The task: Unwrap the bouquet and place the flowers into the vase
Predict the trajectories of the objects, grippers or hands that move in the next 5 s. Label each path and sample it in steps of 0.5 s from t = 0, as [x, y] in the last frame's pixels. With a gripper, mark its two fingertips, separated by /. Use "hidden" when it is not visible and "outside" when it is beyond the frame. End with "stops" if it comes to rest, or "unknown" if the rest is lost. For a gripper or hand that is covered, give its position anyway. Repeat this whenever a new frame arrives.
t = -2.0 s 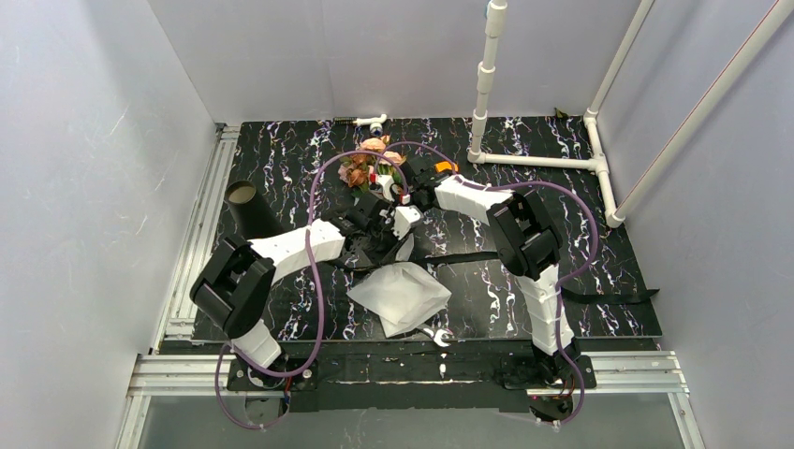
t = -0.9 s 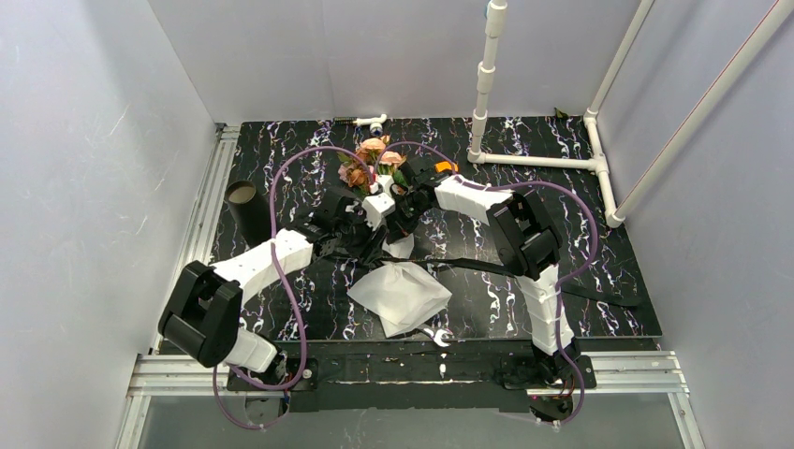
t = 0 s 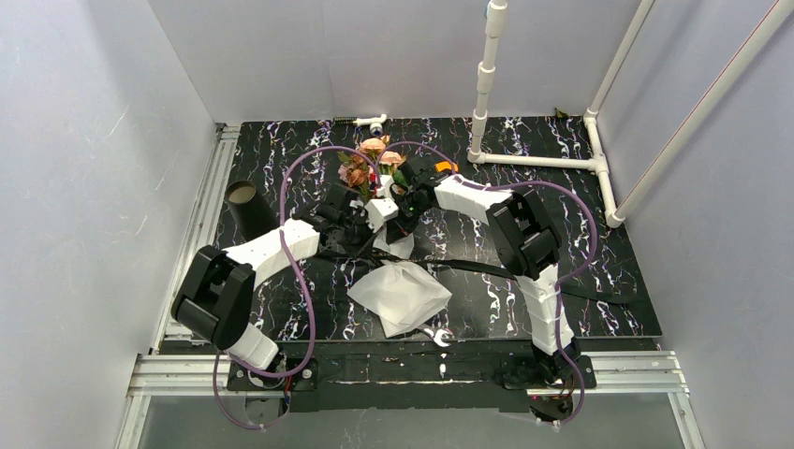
black ribbon with gold lettering: [447, 262] [438, 260] [431, 259] [425, 259] [414, 259] [414, 259] [408, 259] [394, 257] stops
left gripper: [360, 254]/[366, 253] [360, 252]/[366, 251] [357, 251]/[363, 250] [348, 250]/[354, 248] [343, 245]/[349, 244] [347, 249]/[353, 247] [340, 249]/[347, 247] [324, 247]/[331, 246] [336, 254]/[342, 252] stops

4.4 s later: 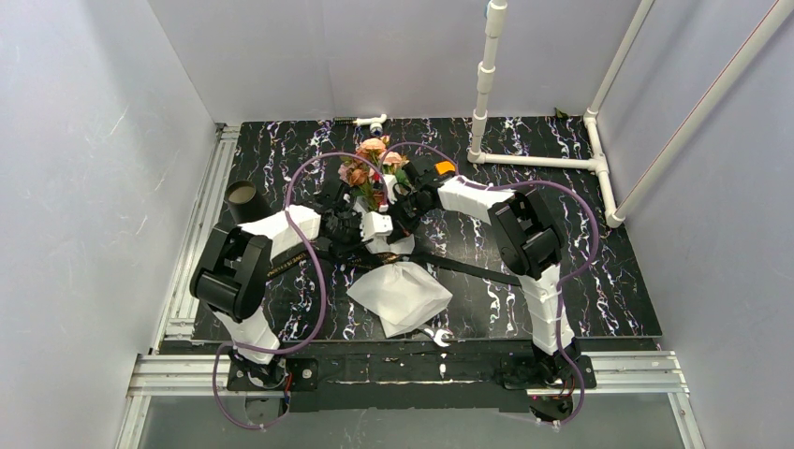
black ribbon with gold lettering: [392, 257] [389, 257] [387, 258] [383, 258] [377, 258] [371, 258] [364, 258] [355, 256] [348, 256] [341, 257] [336, 256]
left gripper: [340, 258]/[346, 256] [336, 255]/[342, 253] [333, 252]/[339, 251] [330, 249]/[336, 248] [328, 245]/[335, 246] [327, 241]/[333, 243] [324, 232]/[330, 235] [319, 218]/[325, 220] [321, 211]/[328, 212] [334, 214]/[340, 213] [325, 197]/[332, 195]

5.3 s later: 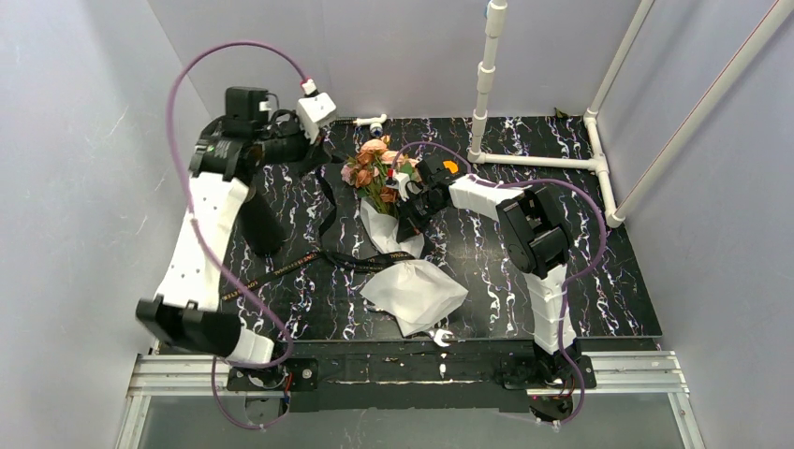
black ribbon with gold lettering: [330, 254] [326, 259] [321, 263] [328, 265] [335, 266] [337, 266] [337, 267] [342, 265] [361, 260] [389, 262] [409, 259]
left gripper: [310, 170]/[318, 167] [295, 222]/[302, 219] [280, 273]/[287, 271] [290, 260]/[297, 259] [301, 254]/[309, 252] [303, 254]/[311, 253] [303, 260]/[311, 258] [303, 261]/[310, 260] [312, 240]/[320, 239] [366, 180]/[374, 177] [402, 141]/[410, 137]
right gripper: [398, 241]/[411, 236] [399, 241]/[411, 236] [399, 241]/[412, 236] [401, 243]/[414, 237] [402, 245]/[414, 238] [402, 246]/[414, 238] [400, 243]/[412, 235] [396, 235]/[410, 228] [400, 219]/[417, 215] [425, 202]/[444, 203] [437, 191]/[454, 194]

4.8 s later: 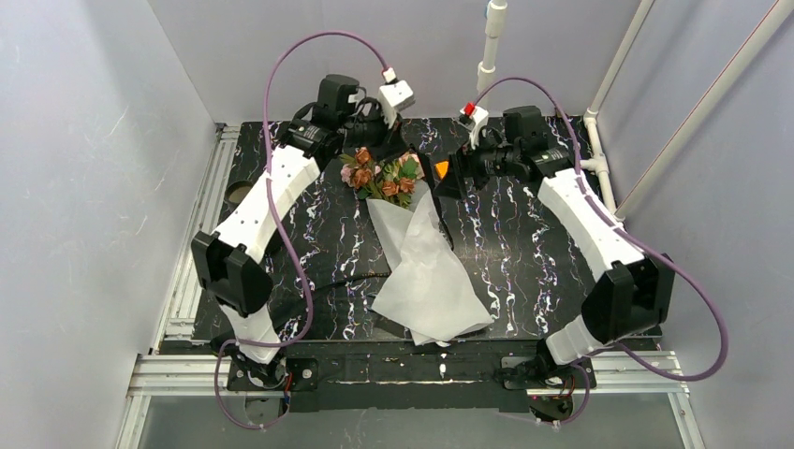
black ribbon with gold lettering: [403, 263] [415, 255] [421, 251] [436, 233] [444, 221] [443, 210] [428, 176] [434, 163] [439, 152] [443, 139] [447, 126]
left gripper: [396, 148]/[403, 144] [409, 134]/[416, 129] [391, 173]/[416, 164] [411, 190]/[436, 179] [429, 181]/[443, 175] [424, 109]/[431, 103] [424, 52]/[428, 47] [429, 46]/[433, 40] [415, 57]/[420, 44] [394, 69]/[402, 49] [373, 81]/[383, 53]
right gripper: [438, 193]/[458, 197] [436, 187]/[451, 191] [433, 153]/[441, 157] [438, 95]/[444, 94] [440, 61]/[447, 56] [463, 103]/[471, 111] [456, 165]/[473, 180] [431, 175]/[453, 190] [429, 155]/[448, 168] [436, 131]/[450, 141] [443, 107]/[452, 115]

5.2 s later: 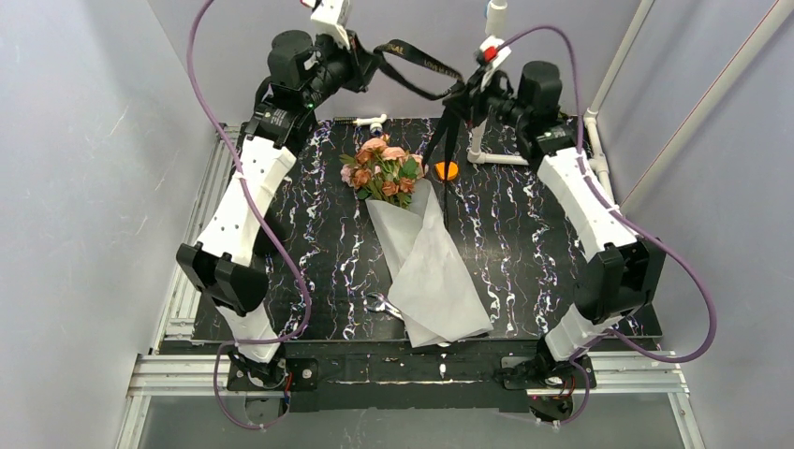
black ribbon with gold lettering: [448, 122] [487, 112] [572, 102] [580, 130] [579, 194] [557, 208] [555, 208] [542, 217] [537, 221] [543, 217] [543, 218]
left gripper: [366, 86]/[377, 55] [395, 154]/[417, 138] [384, 170]/[412, 158] [383, 180]/[410, 168] [382, 190]/[408, 179] [378, 201]/[402, 194] [371, 234]/[391, 232] [372, 242]/[392, 241] [375, 244]/[394, 243] [383, 233]/[404, 227] [397, 219]/[421, 208]
right gripper: [445, 99]/[453, 105] [508, 45]/[515, 52] [600, 28]/[606, 36] [600, 66]/[607, 74] [602, 146]/[610, 150] [557, 174]/[567, 178] [551, 176]/[563, 184] [522, 187]/[536, 196] [518, 183]/[531, 198] [550, 161]/[557, 186] [554, 166]/[561, 191]

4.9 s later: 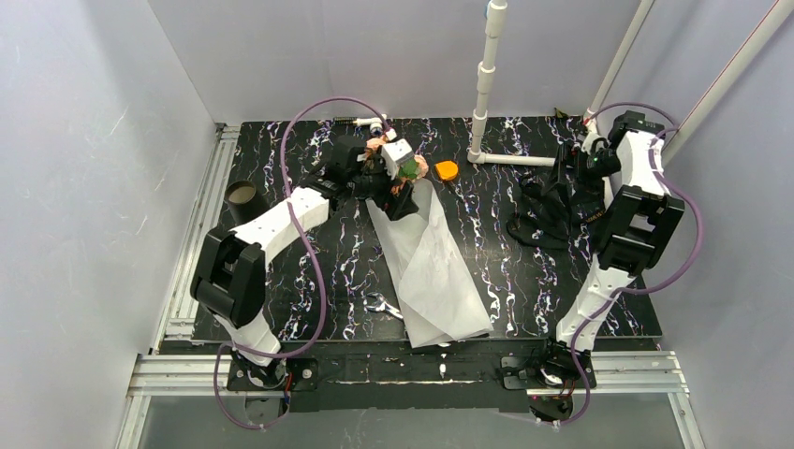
black ribbon with gold lettering: [543, 217] [541, 219] [541, 220] [537, 223] [532, 228] [528, 234] [528, 243] [529, 245] [532, 236] [535, 228] [549, 223]
left gripper: [393, 220]/[417, 208] [408, 217]/[431, 206] [464, 207]/[479, 203] [490, 208]/[502, 205] [503, 213]/[515, 209] [489, 211]/[504, 203] [442, 201]/[464, 186] [408, 205]/[433, 187] [393, 231]/[416, 219] [378, 258]/[398, 250] [368, 264]/[387, 261]
right gripper: [557, 161]/[563, 187] [546, 177]/[555, 200] [549, 182]/[557, 206] [549, 187]/[556, 211] [549, 191]/[554, 216] [535, 200]/[541, 223] [506, 214]/[516, 233] [484, 222]/[497, 239] [473, 219]/[488, 236] [462, 215]/[478, 234] [446, 222]/[458, 244]

